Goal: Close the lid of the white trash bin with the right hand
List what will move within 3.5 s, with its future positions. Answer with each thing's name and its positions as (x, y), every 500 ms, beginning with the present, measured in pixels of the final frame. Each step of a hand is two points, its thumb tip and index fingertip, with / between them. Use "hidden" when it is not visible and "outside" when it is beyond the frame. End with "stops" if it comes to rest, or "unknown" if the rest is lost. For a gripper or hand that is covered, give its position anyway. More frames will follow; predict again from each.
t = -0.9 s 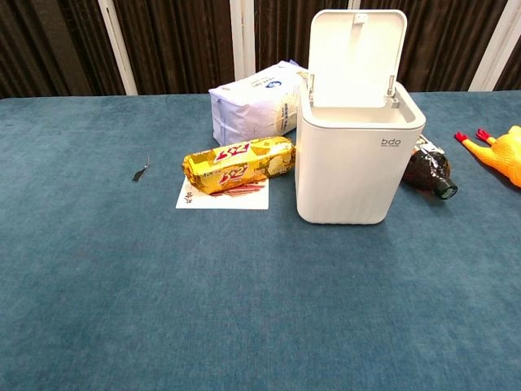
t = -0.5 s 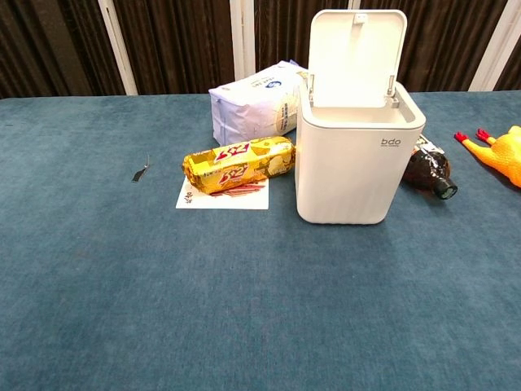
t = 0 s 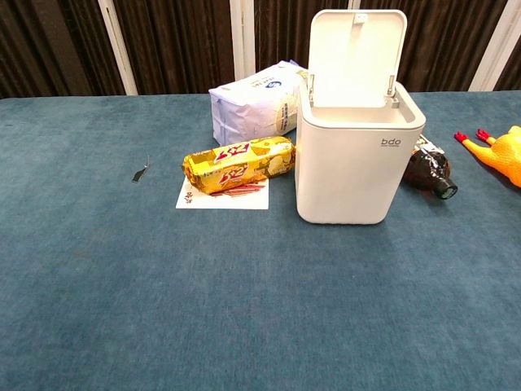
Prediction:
white trash bin lid: (356, 59) (356, 59) (356, 59) (357, 59) (359, 70) (359, 95) (359, 101) (359, 101)
right robot hand: outside outside (440, 41)/(392, 3) (430, 49)/(379, 11) (429, 78)/(362, 44) (447, 134)/(369, 102) (448, 152)/(368, 118) (461, 112)/(394, 68)

